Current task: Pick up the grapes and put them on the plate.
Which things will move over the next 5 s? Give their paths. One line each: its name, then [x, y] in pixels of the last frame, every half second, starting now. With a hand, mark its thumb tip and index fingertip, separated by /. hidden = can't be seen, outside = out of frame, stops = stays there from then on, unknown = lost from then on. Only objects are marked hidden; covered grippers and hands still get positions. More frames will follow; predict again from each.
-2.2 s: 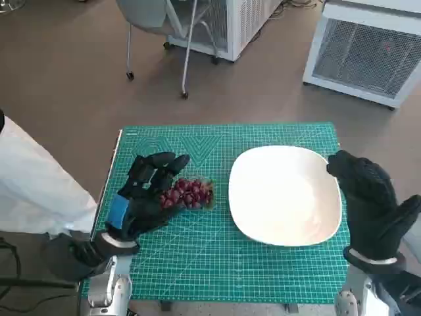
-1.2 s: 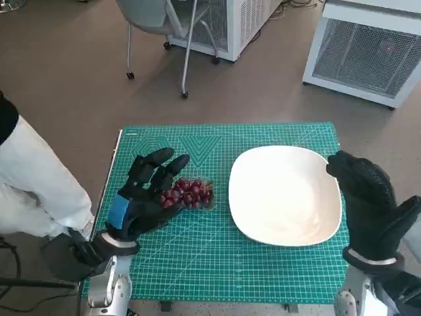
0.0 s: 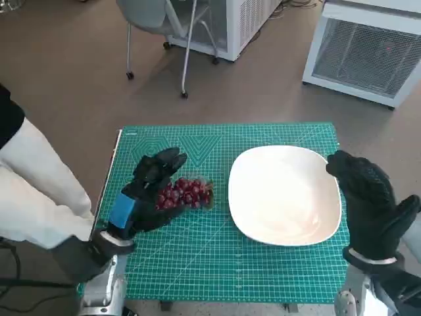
left robot hand: [187, 207]/[185, 155] [186, 214]/[181, 150] [181, 226]/[188, 160] [186, 223]/[193, 163] [191, 216]/[199, 164] [192, 215]/[198, 167] [192, 212]/[197, 165] [193, 209]/[195, 163] [191, 207]/[196, 166] [189, 205]/[197, 169] [187, 202]/[196, 172]

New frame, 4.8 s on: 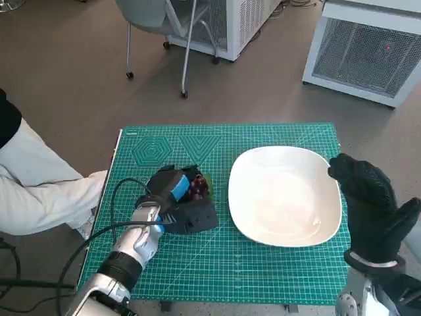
bunch of red grapes: [180, 192] [179, 192] [174, 185] [172, 176] [169, 173] [177, 174] [200, 172] [242, 166] [270, 168] [271, 170] [272, 177]
left robot hand: [187, 203]/[197, 172] [186, 201]/[196, 173] [182, 194]/[192, 165] [180, 186]/[193, 153] [179, 184]/[194, 147] [187, 184]/[203, 147] [209, 182]/[227, 145] [247, 178]/[272, 142] [268, 180]/[301, 147] [268, 183]/[302, 151] [269, 187]/[303, 154]

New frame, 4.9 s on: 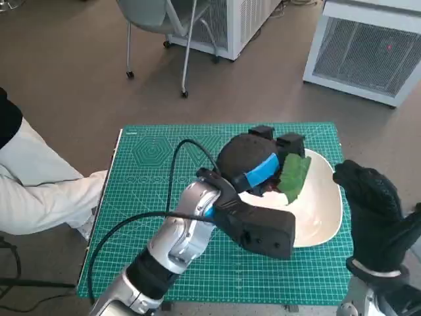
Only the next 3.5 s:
bunch of red grapes: [270, 172] [278, 189] [298, 196] stops
left robot hand: [267, 186]/[301, 156] [274, 188]/[309, 147] [279, 189]/[312, 141] [270, 177]/[298, 123] [239, 172]/[245, 104] [207, 179]/[202, 116] [193, 184]/[184, 125] [192, 190]/[184, 132]

